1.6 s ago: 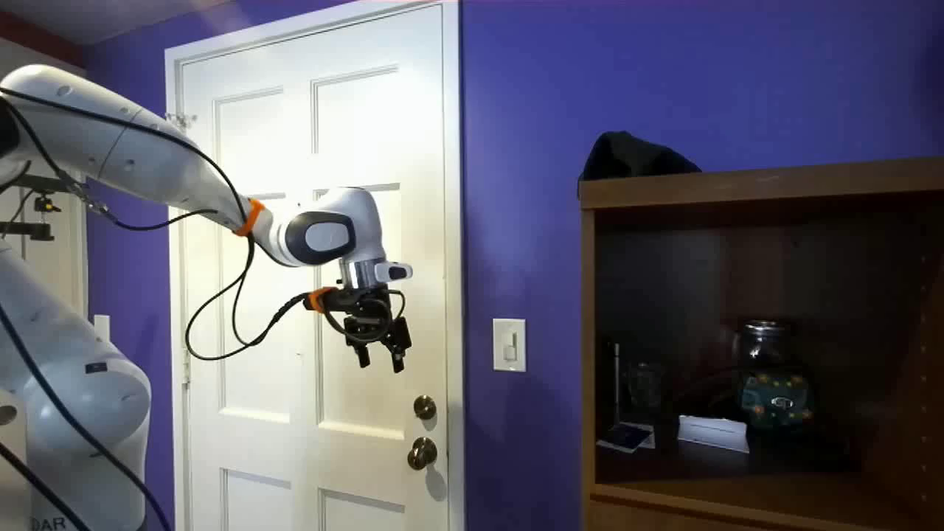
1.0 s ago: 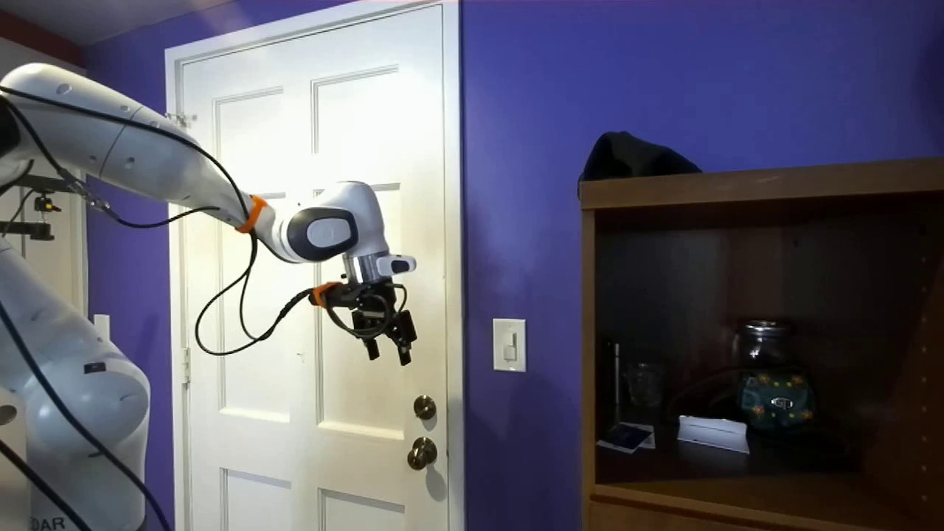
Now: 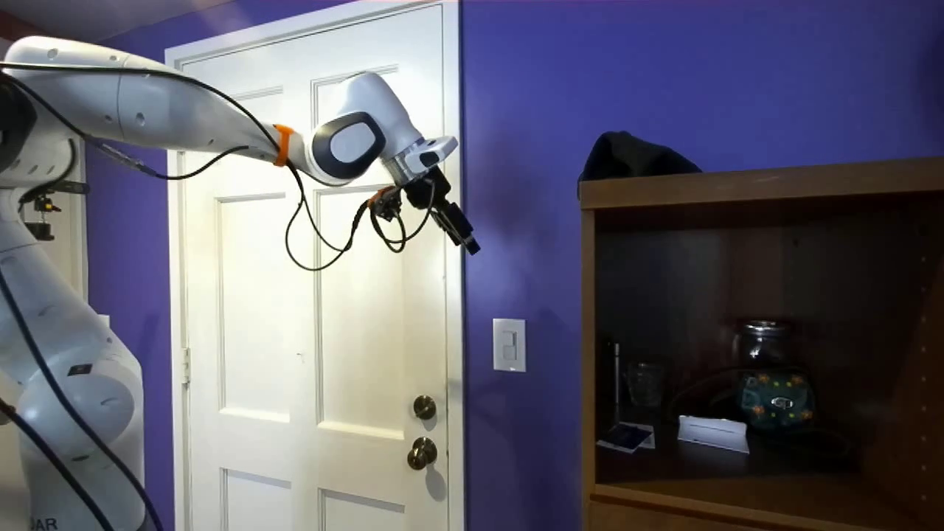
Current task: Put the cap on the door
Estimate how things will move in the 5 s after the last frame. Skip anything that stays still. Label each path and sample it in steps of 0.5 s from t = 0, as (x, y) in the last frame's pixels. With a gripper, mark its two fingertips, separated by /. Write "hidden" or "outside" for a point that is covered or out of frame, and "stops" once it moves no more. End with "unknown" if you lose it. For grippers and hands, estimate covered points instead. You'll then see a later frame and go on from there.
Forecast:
gripper: (477, 251)/(462, 244) (499, 225)/(488, 214) (506, 221)/(498, 208) (531, 185)/(526, 170) (557, 152)/(543, 144) (569, 152)/(553, 143) (585, 146)/(574, 133) (598, 148)/(585, 133) (617, 151)/(605, 130) (623, 164)/(616, 150) (601, 153)/(600, 152)

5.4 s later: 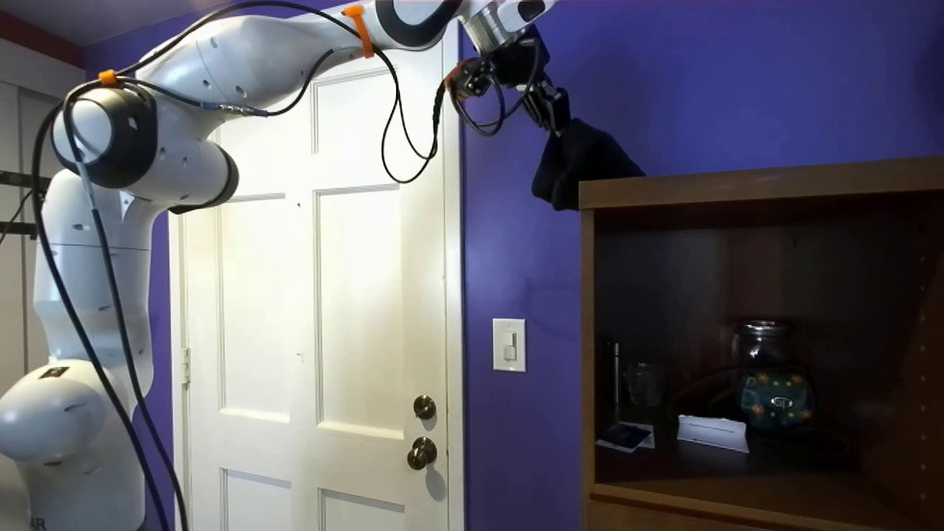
black cap: (583, 167) (528, 184) (474, 201) (454, 215) (435, 229) (392, 238) (357, 249) (334, 263) (311, 277) (288, 299) (280, 311)
gripper: (568, 148)/(566, 147) (514, 152)/(512, 152) (465, 175)/(463, 175) (437, 197)/(435, 197) (432, 201)/(430, 201) (393, 210)/(390, 210) (348, 224)/(345, 224) (322, 241)/(319, 241) (311, 251)/(309, 250) (288, 274)/(285, 273) (279, 288)/(277, 288)

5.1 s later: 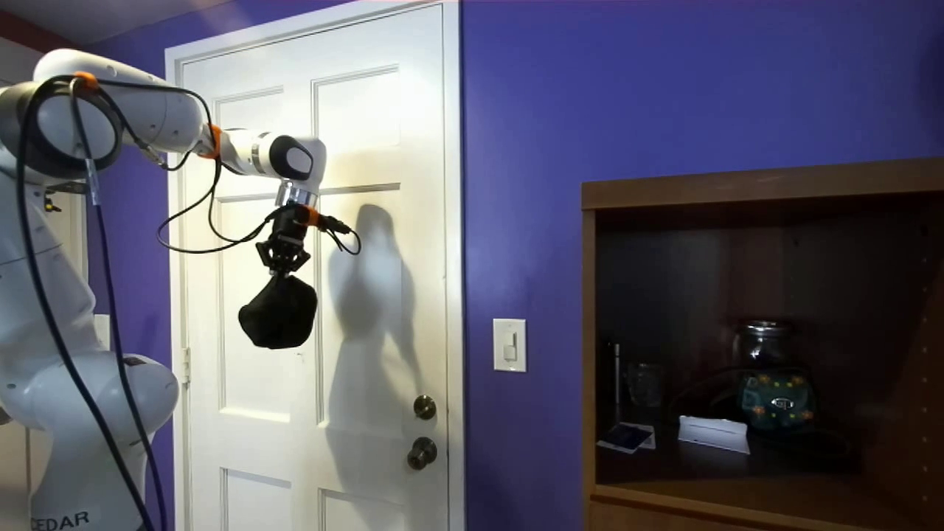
black cap: (279, 313) (280, 320) (281, 330) (285, 337) (287, 341) (286, 346) (284, 345) (281, 343) (279, 345) (278, 355) (276, 363)
gripper: (279, 288)/(276, 288) (280, 296)/(278, 295) (278, 309)/(276, 309) (284, 317)/(282, 317) (283, 322)/(281, 322) (283, 327)/(281, 328) (284, 329)/(282, 330) (283, 322)/(281, 323) (279, 325)/(278, 326) (280, 334)/(278, 335) (277, 342)/(275, 343)

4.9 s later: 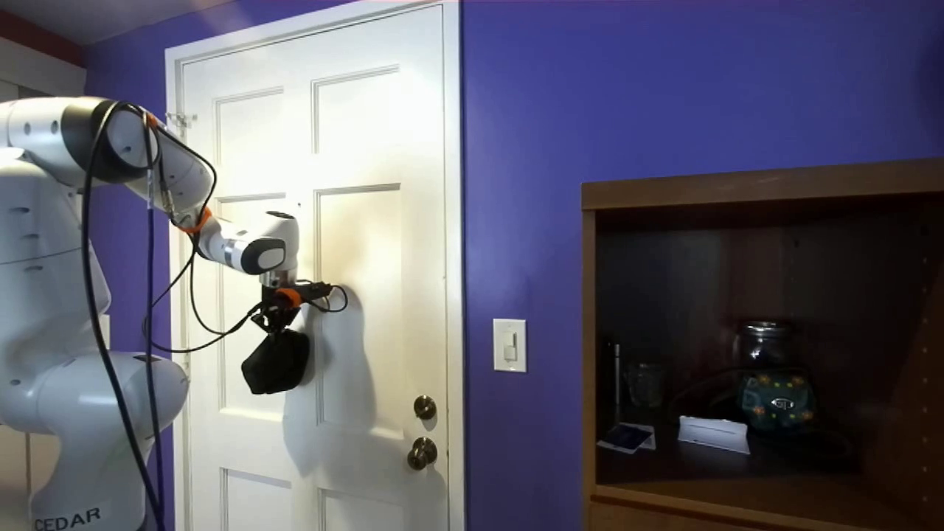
black cap: (276, 361) (276, 370) (274, 374) (274, 376) (272, 368) (276, 374) (277, 380) (287, 395) stops
gripper: (277, 341)/(275, 341) (276, 348)/(274, 349) (275, 354)/(273, 355) (274, 356)/(272, 356) (272, 347)/(270, 347) (276, 353)/(274, 354) (275, 357)/(274, 357) (280, 356)/(268, 361) (289, 345)/(263, 355) (284, 332)/(255, 340) (291, 310)/(258, 317)

